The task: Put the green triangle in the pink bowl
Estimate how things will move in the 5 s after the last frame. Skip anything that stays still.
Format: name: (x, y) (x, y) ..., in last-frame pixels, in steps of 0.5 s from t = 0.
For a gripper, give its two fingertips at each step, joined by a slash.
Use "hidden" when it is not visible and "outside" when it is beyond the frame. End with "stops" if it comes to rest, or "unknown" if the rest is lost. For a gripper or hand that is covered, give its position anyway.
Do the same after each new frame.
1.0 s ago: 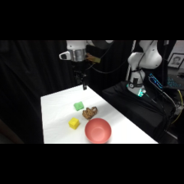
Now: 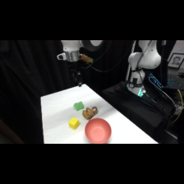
green triangular block: (79, 106) (79, 106) (79, 106) (79, 106) (79, 106) (79, 106) (79, 106) (79, 106) (79, 105) (79, 102) (79, 96)
gripper: (76, 81)/(80, 86) (72, 83)/(76, 88) (72, 87)/(75, 91) (73, 91)/(76, 96) (74, 94)/(77, 99) (75, 99)/(79, 104) (77, 102)/(80, 107) (78, 104)/(80, 107) (79, 105)/(79, 105) (78, 101)/(79, 102) (78, 96)/(79, 97)

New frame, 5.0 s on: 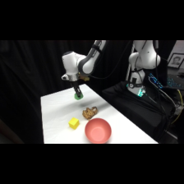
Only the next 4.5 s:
green triangular block: (79, 96) (80, 94) (84, 97) (90, 102) (96, 109) (99, 118) (100, 126) (100, 129) (99, 131) (99, 133)
gripper: (78, 96)/(79, 97) (80, 93)/(80, 94) (84, 96)/(85, 97) (89, 102)/(90, 103) (96, 108)/(97, 110) (99, 117)/(100, 118) (100, 124)/(101, 126) (99, 126)/(102, 129) (95, 123)/(103, 132) (95, 118)/(104, 129)

